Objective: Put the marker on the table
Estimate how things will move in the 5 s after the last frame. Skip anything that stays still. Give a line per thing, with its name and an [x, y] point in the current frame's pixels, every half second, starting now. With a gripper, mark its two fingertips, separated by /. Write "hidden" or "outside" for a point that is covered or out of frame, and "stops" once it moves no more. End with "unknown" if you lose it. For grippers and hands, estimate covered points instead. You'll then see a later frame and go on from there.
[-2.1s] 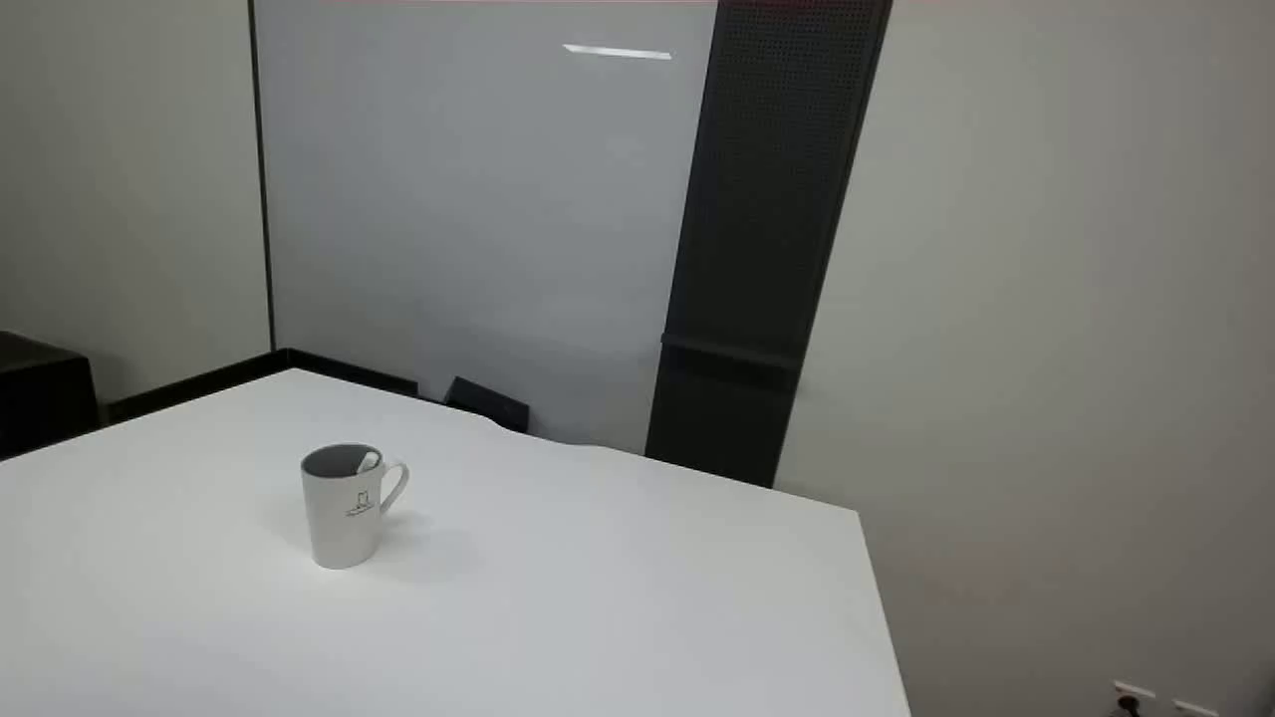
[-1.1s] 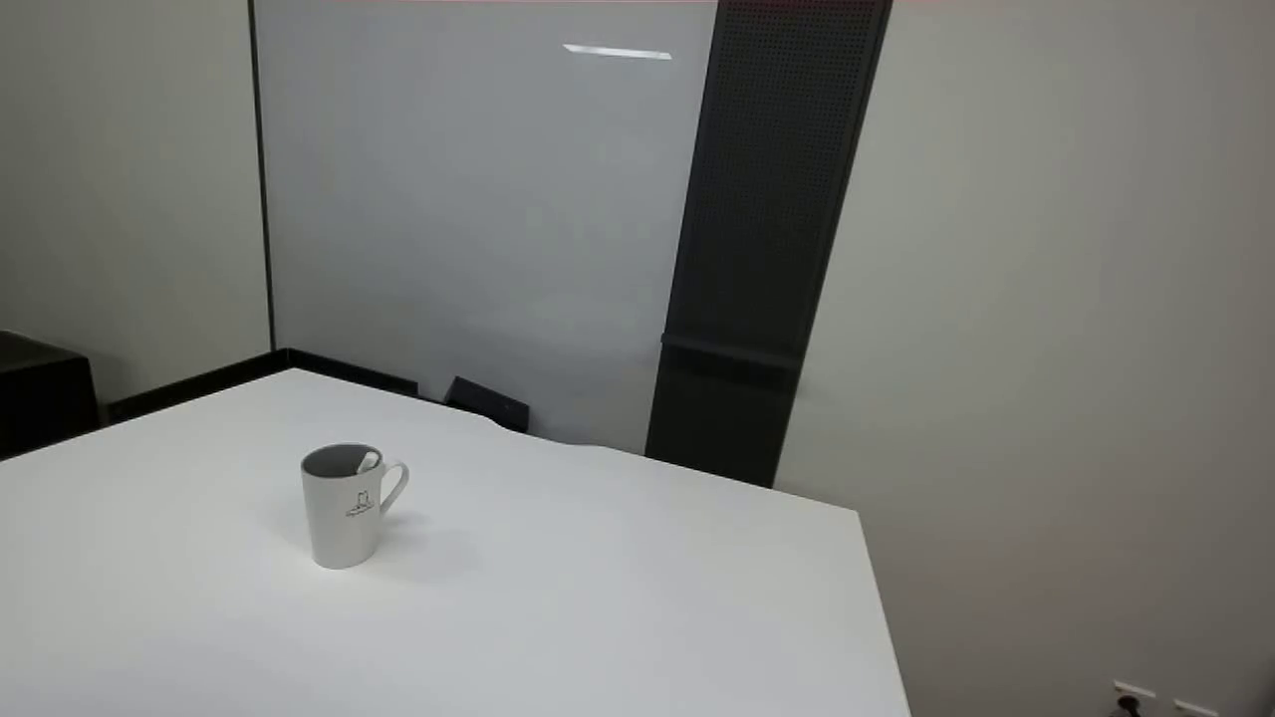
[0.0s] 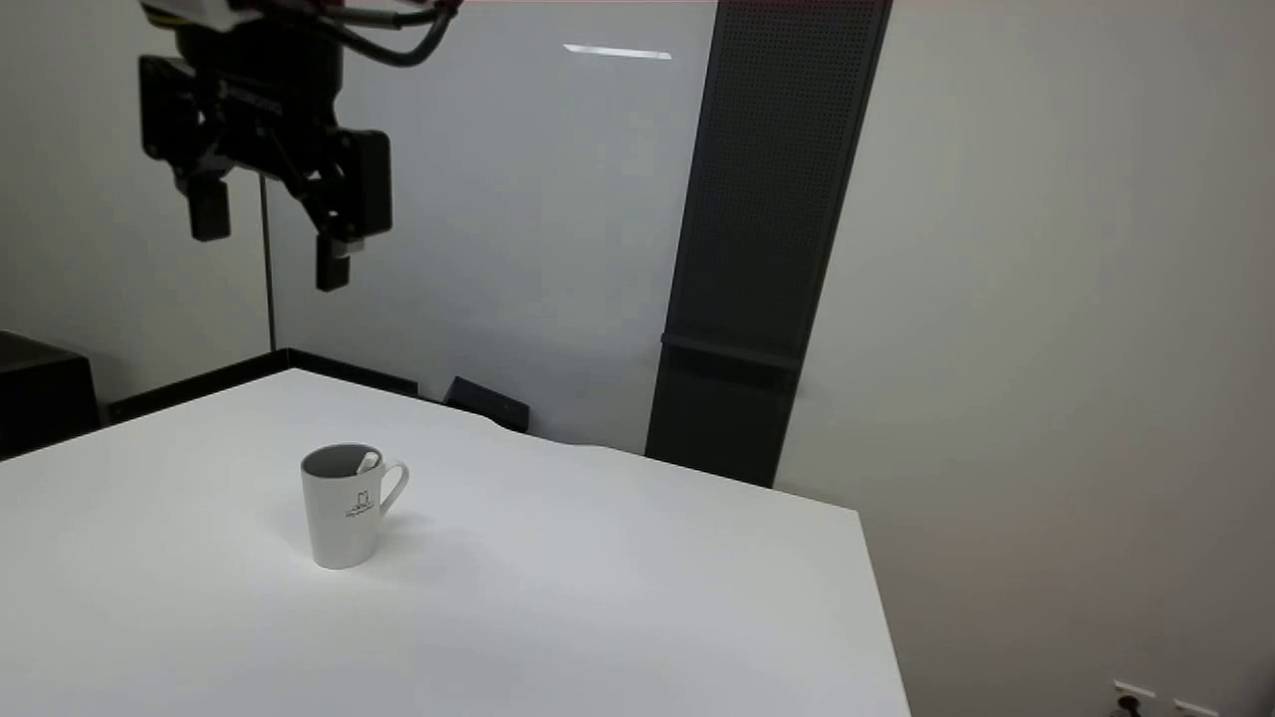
gripper: [331, 284]/[219, 240] [402, 257]/[309, 222] [395, 321]/[306, 289] [384, 363]/[298, 331] [393, 361]/[307, 332] [423, 386]/[343, 359] [451, 430]/[381, 401] [420, 445]/[355, 412] [407, 454]/[347, 418] [401, 462]/[342, 423] [399, 465]/[341, 426]

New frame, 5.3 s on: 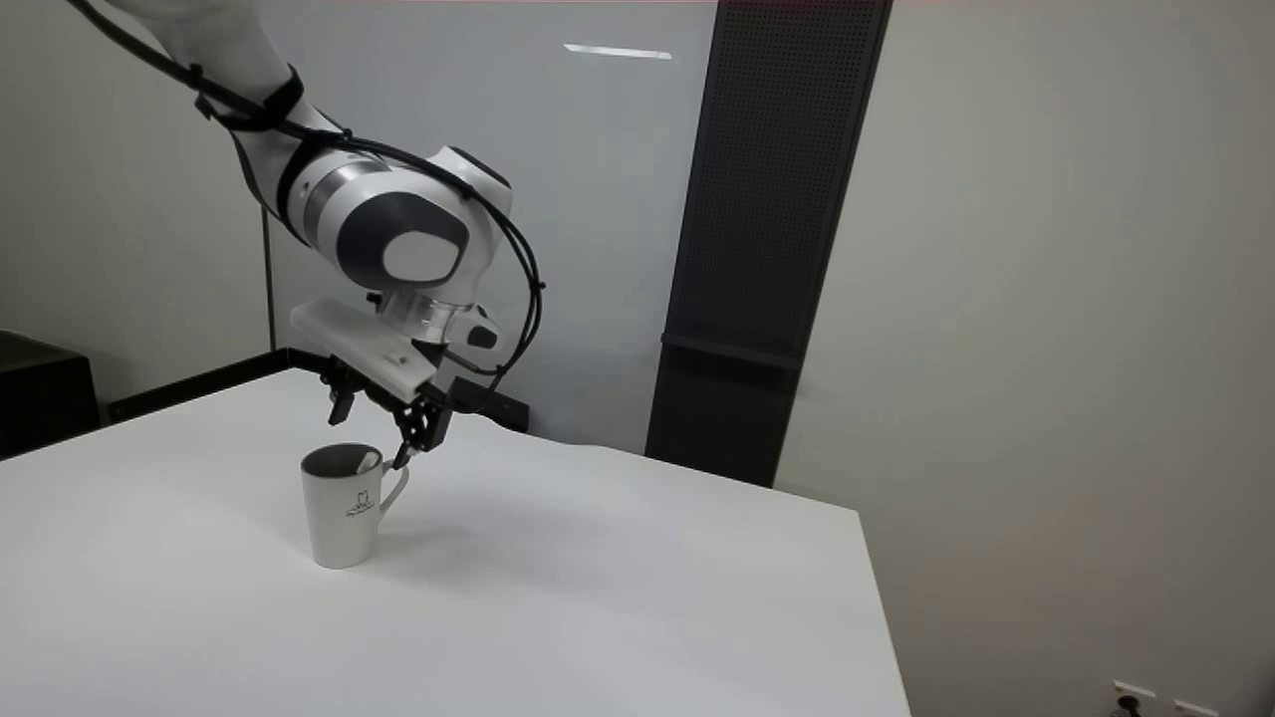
black and white marker: [351, 504] [351, 504] [350, 504] [350, 498] [367, 437] [392, 387] [408, 452] [416, 518] [395, 589] [381, 647] [399, 649]
gripper: [399, 466]/[341, 427] [393, 470]/[341, 435] [377, 467]/[352, 449] [375, 461]/[359, 451] [386, 405]/[368, 396] [410, 340]/[391, 334] [454, 361]/[433, 356] [451, 467]/[429, 459] [431, 546]/[410, 536] [424, 590]/[404, 580] [454, 591]/[434, 581]

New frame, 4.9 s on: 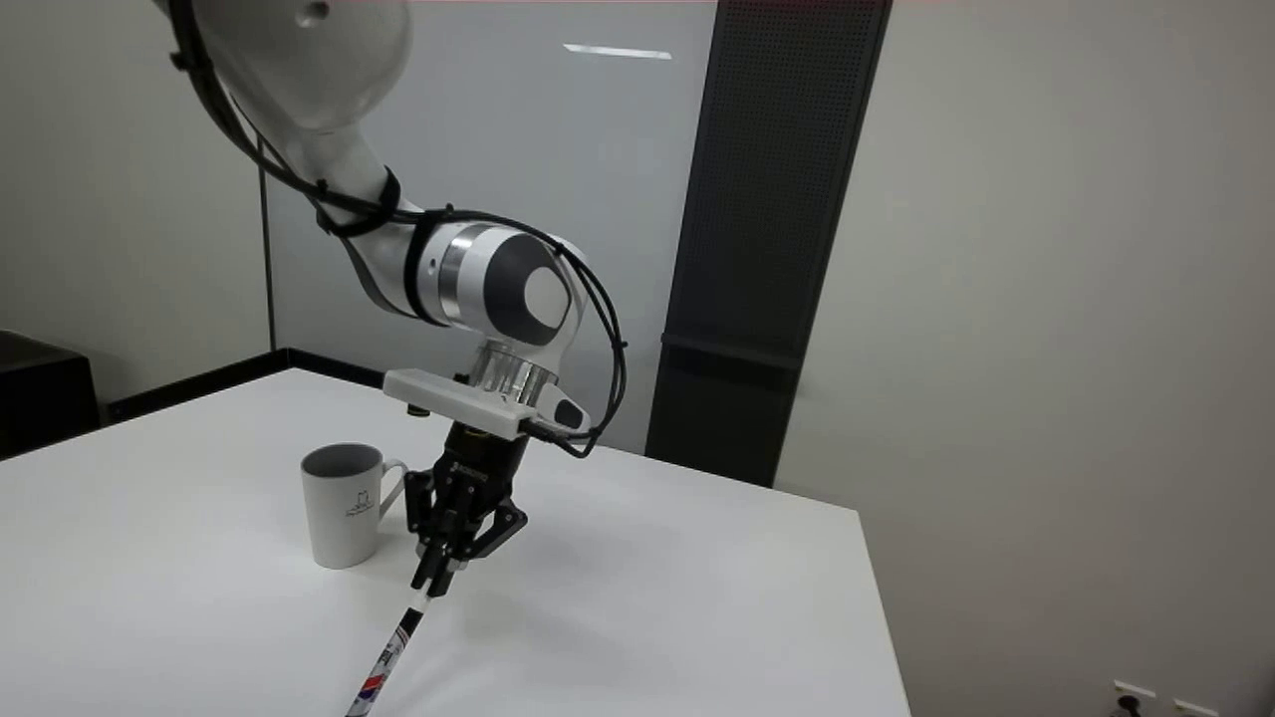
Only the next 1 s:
black and white marker: [388, 655] [430, 631] [434, 640]
gripper: [440, 598]/[420, 588] [484, 568]/[463, 561] [494, 533]/[444, 516]

